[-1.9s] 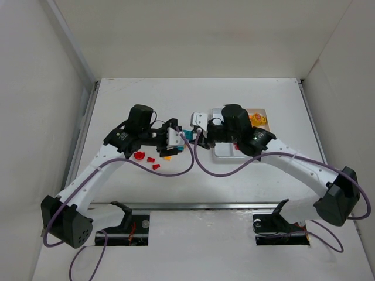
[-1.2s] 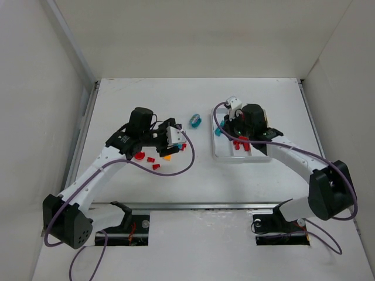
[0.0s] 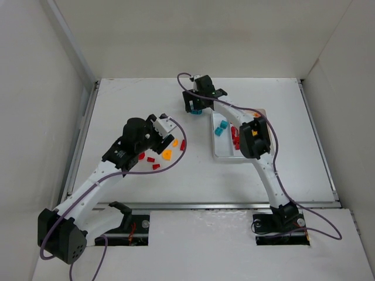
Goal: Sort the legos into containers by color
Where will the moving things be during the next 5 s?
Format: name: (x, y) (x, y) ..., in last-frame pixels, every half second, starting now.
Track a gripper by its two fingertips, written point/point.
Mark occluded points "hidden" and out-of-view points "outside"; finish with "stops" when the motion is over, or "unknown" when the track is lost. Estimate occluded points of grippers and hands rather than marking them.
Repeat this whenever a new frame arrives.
rounded teal lego: (196, 109) (194, 112) (201, 122) (220, 135) (224, 139) stops
teal lego brick: hidden hidden hidden (172, 138) (175, 140) (182, 139) (176, 123) (173, 119) (180, 117) (217, 109) hidden
yellow lego brick: hidden hidden hidden hidden hidden (187, 140) hidden hidden (77, 118) hidden hidden
robot's left gripper: (159, 128)/(168, 139) (159, 126)/(169, 137) (160, 126)/(170, 137) (168, 129)/(176, 142) (172, 130)/(178, 144) (184, 131)/(185, 148) (178, 118)/(184, 134) (174, 114)/(181, 128) (173, 111)/(183, 133) (168, 113)/(181, 134) (164, 114)/(177, 134)
robot's right gripper: (186, 110)/(201, 106) (187, 113)/(196, 110) (195, 120)/(204, 116) (214, 138)/(223, 136) (205, 130)/(221, 121) (194, 145)/(196, 129) (174, 129)/(182, 116) (171, 125)/(173, 123) (174, 125)/(177, 122) (217, 115)/(223, 115) (224, 124)/(230, 124)

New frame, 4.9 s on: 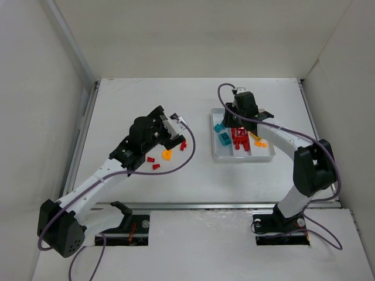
robot's left gripper: (164, 113)/(178, 133) (160, 122)/(172, 142) (158, 135)/(168, 155) (156, 139)/(166, 158) (160, 144)/(166, 163) (138, 137)/(155, 147) (118, 144)/(139, 147) stops
robot's right gripper: (224, 122)/(230, 122) (225, 127)/(232, 127) (225, 127)/(232, 126) (217, 124)/(233, 122) (211, 114)/(229, 106) (200, 122)/(219, 119) (221, 109)/(237, 110) (219, 129)/(233, 128) (216, 132)/(228, 130) (218, 122)/(232, 122) (208, 126)/(216, 125)

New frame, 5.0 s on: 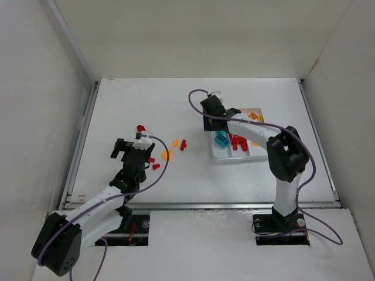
rounded teal lego: (221, 140) (221, 140) (224, 137) (228, 133) hidden hidden hidden hidden (230, 131) stops
white three-compartment tray: (238, 135) (238, 135) (240, 132) (246, 129) stops
long red lego: (183, 145) (183, 145) (183, 145) (183, 145) (183, 145) (185, 145) (187, 146) (189, 135) (195, 100) hidden hidden
robot's left gripper: (116, 142)/(138, 145) (116, 142)/(138, 146) (117, 143)/(138, 146) (117, 143)/(138, 146) (116, 143)/(138, 146) (114, 143)/(136, 145) (114, 143)/(136, 145) (123, 140)/(144, 145) (171, 100)/(190, 116) (198, 103)/(209, 117) (201, 105)/(205, 109)
robot's right gripper: (208, 126)/(216, 126) (209, 132)/(211, 131) (213, 129)/(213, 129) (220, 123)/(221, 123) (207, 114)/(222, 112) (181, 141)/(192, 137) (182, 143)/(186, 142) (184, 137)/(186, 136) (207, 77)/(210, 78) (204, 91)/(206, 91) (199, 99)/(202, 99)

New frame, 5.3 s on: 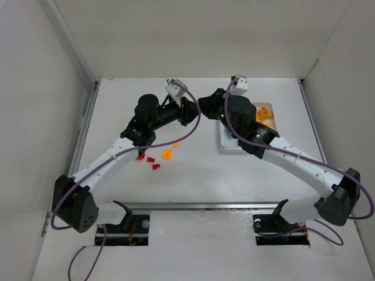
robot's left gripper: (201, 106)/(203, 108) (196, 115)/(198, 117) (194, 117)/(197, 119) (193, 117)/(195, 120) (198, 121)/(199, 125) (198, 120)/(199, 124) (196, 121)/(197, 125) (194, 120)/(196, 124) (193, 120)/(194, 123) (191, 110)/(197, 129) (190, 122)/(191, 127)
robot's right gripper: (199, 99)/(201, 99) (230, 90)/(232, 91) (242, 133)/(244, 133) (238, 132)/(252, 133) (210, 107)/(225, 104) (195, 117)/(202, 112) (191, 123)/(195, 119) (189, 123)/(196, 117) (190, 121)/(191, 120) (188, 125)/(190, 124) (188, 125)/(190, 124)

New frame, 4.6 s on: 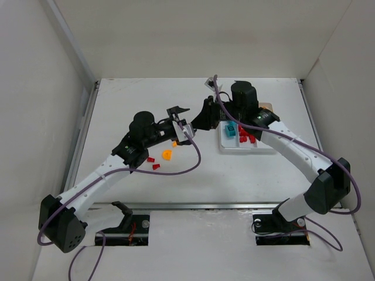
long red lego: hidden hidden hidden hidden hidden (189, 126) hidden hidden hidden (238, 122) (239, 122)
robot's left gripper: (190, 110)/(196, 128) (190, 123)/(191, 127) (187, 126)/(188, 130) (185, 127)/(187, 131) (188, 126)/(189, 130) (191, 124)/(192, 128) (192, 123)/(193, 127) (190, 121)/(191, 125) (188, 114)/(196, 133) (180, 117)/(190, 139) (166, 137)/(175, 157)
robot's right gripper: (188, 125)/(190, 124) (188, 125)/(190, 124) (222, 110)/(224, 110) (246, 136)/(249, 137) (237, 134)/(256, 135) (207, 112)/(214, 108) (186, 126)/(191, 123) (184, 125)/(186, 123) (182, 125)/(183, 125) (222, 115)/(223, 115) (248, 131)/(249, 131)

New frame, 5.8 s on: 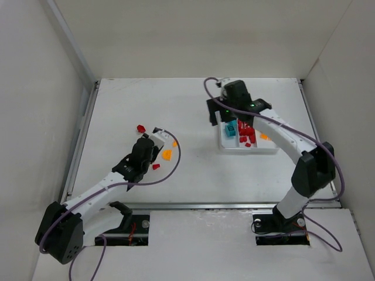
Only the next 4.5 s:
small orange lego: (175, 143) (175, 143) (175, 143) (175, 143) (176, 144) (194, 136) (264, 107) (259, 119) hidden hidden
robot's left gripper: (144, 144)/(150, 148) (111, 149)/(130, 154) (108, 145)/(129, 147) (110, 144)/(131, 147) (111, 144)/(132, 147) (112, 144)/(133, 147) (113, 144)/(134, 148) (113, 146)/(134, 151) (114, 148)/(134, 154) (122, 115)/(143, 116)
robot's right gripper: (210, 120)/(227, 114) (174, 138)/(188, 135) (173, 138)/(183, 137) (172, 141)/(180, 139) (175, 143)/(178, 142) (186, 136)/(188, 136) (266, 105)/(269, 106) (264, 118)/(272, 117) (259, 115)/(271, 115) (182, 123)/(197, 114)

